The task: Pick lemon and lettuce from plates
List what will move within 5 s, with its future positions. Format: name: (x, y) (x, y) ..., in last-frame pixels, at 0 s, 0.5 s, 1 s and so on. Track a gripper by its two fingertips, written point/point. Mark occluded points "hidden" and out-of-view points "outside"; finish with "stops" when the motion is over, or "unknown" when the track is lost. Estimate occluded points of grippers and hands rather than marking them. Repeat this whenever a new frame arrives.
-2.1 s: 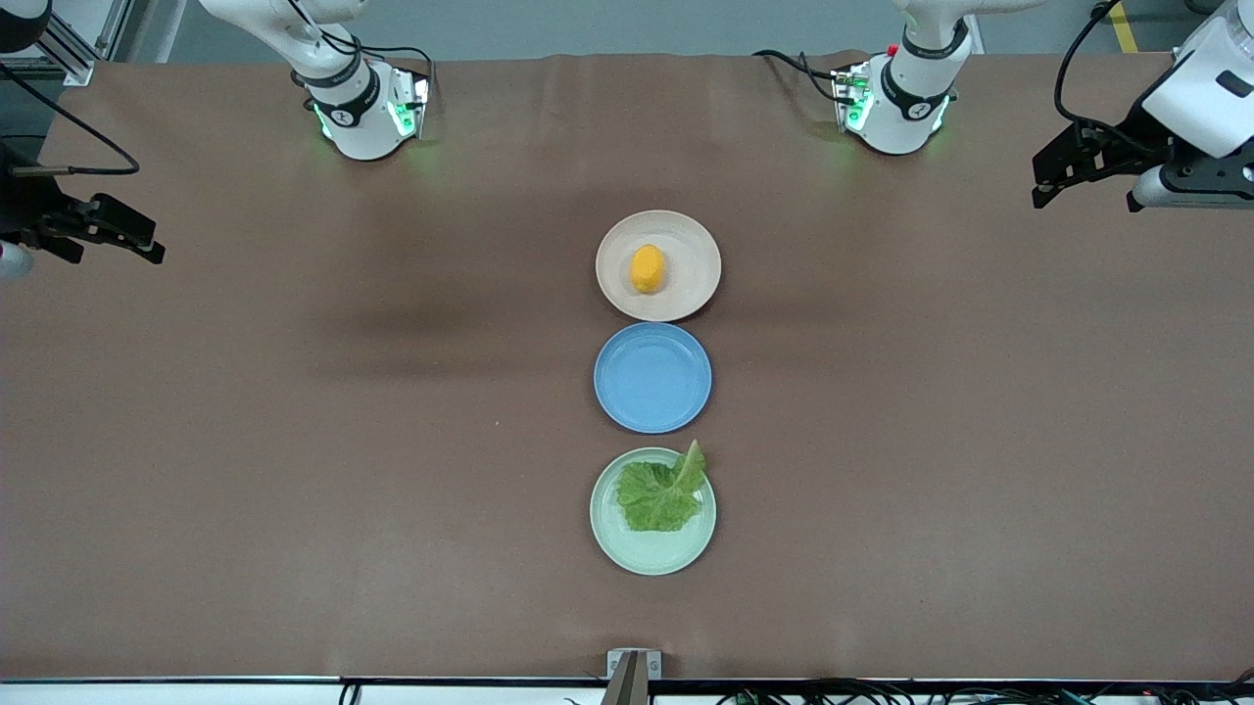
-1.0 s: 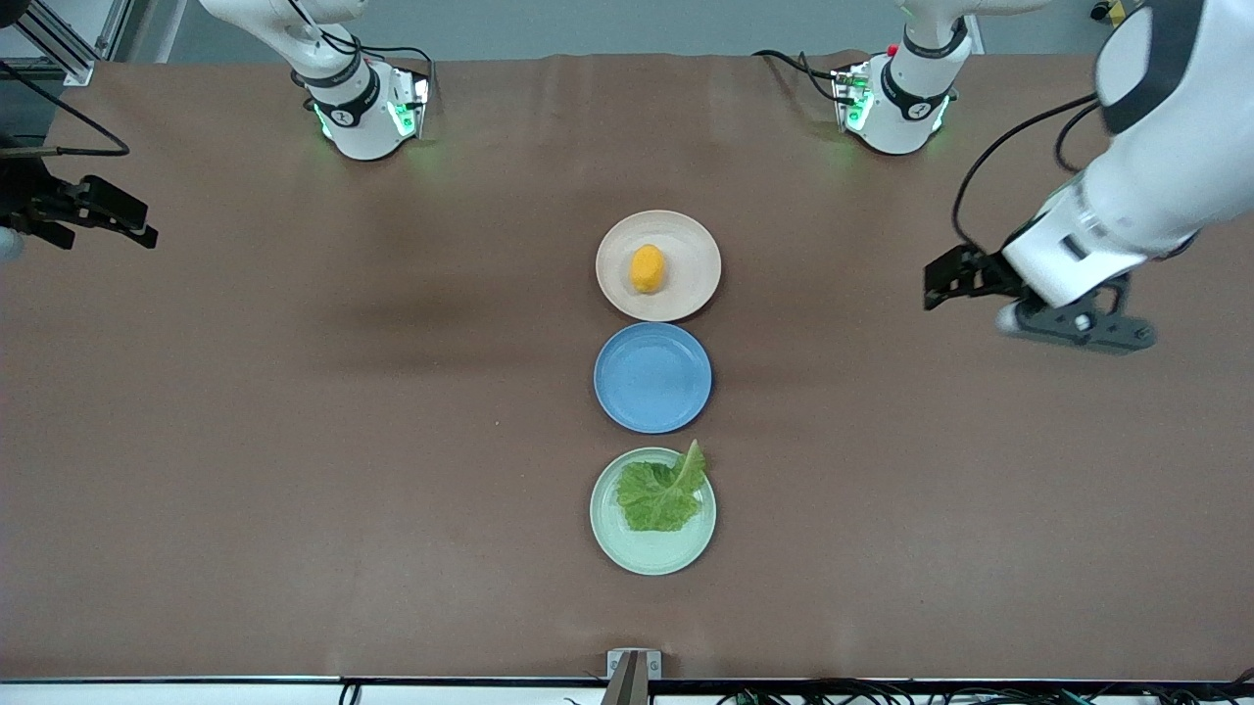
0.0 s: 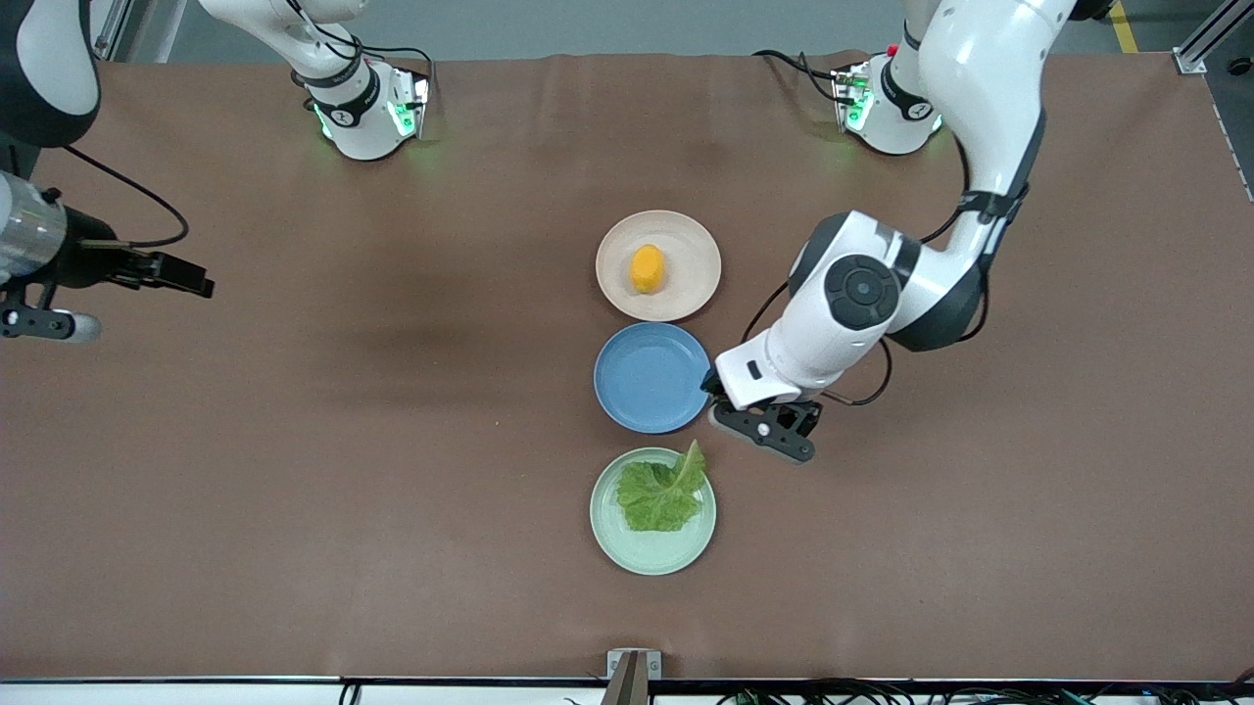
yellow lemon: (647, 268) (647, 268) (647, 268) (647, 268) (648, 269) (649, 272) (643, 281) (519, 347) (417, 389) (377, 403) (350, 412)
green lettuce leaf: (660, 492) (660, 492) (660, 492) (660, 492) (660, 497) (671, 506) (711, 514) (819, 498) (880, 480) (895, 466) (908, 457)
robot's left gripper: (716, 403)/(772, 429) (667, 450)/(710, 473) (665, 464)/(695, 483) (665, 474)/(686, 489) (674, 481)/(679, 485) (676, 498)/(678, 499) (724, 506)/(726, 507) (851, 494)/(853, 495) (903, 462)/(905, 463) (925, 448)/(926, 449) (918, 437)/(942, 458)
robot's right gripper: (145, 282)/(210, 289) (326, 257)/(386, 281) (522, 240)/(570, 266) (600, 254)/(645, 273) (623, 254)/(666, 272) (632, 268)/(666, 283) (628, 279)/(656, 292) (505, 355)/(539, 367) (354, 399)/(389, 403) (331, 413)/(365, 414) (339, 418)/(371, 417)

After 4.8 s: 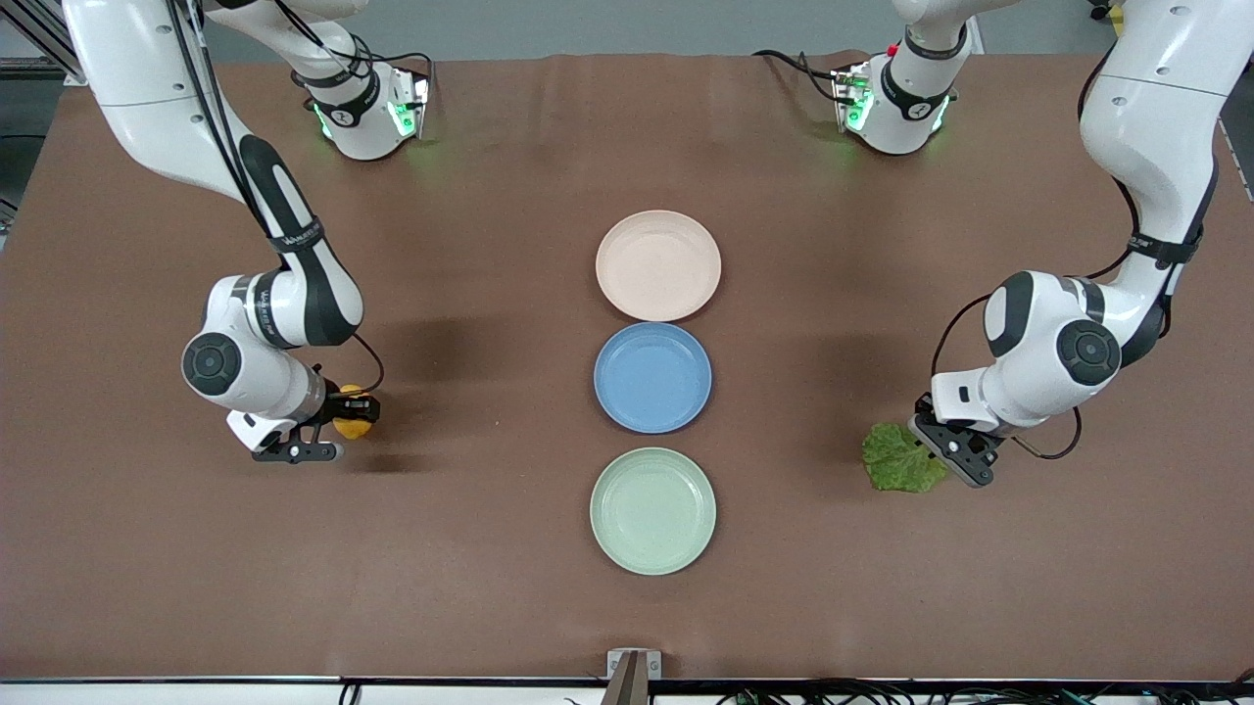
robot's left gripper: (922, 439)/(933, 450) (922, 421)/(972, 457) (948, 377)/(1019, 400) (998, 344)/(1081, 355) (1047, 317)/(1138, 324) (1048, 277)/(1140, 282) (1033, 234)/(1121, 235) (1017, 226)/(1103, 226) (1037, 220)/(1123, 218) (1037, 214)/(1123, 210) (1040, 207)/(1127, 205)
robot's right gripper: (338, 417)/(370, 416) (332, 420)/(364, 418) (314, 426)/(365, 422) (241, 416)/(300, 413) (148, 385)/(214, 387) (123, 365)/(192, 368) (108, 355)/(180, 357) (108, 335)/(181, 336) (86, 327)/(161, 328) (71, 303)/(148, 304) (76, 273)/(153, 274)

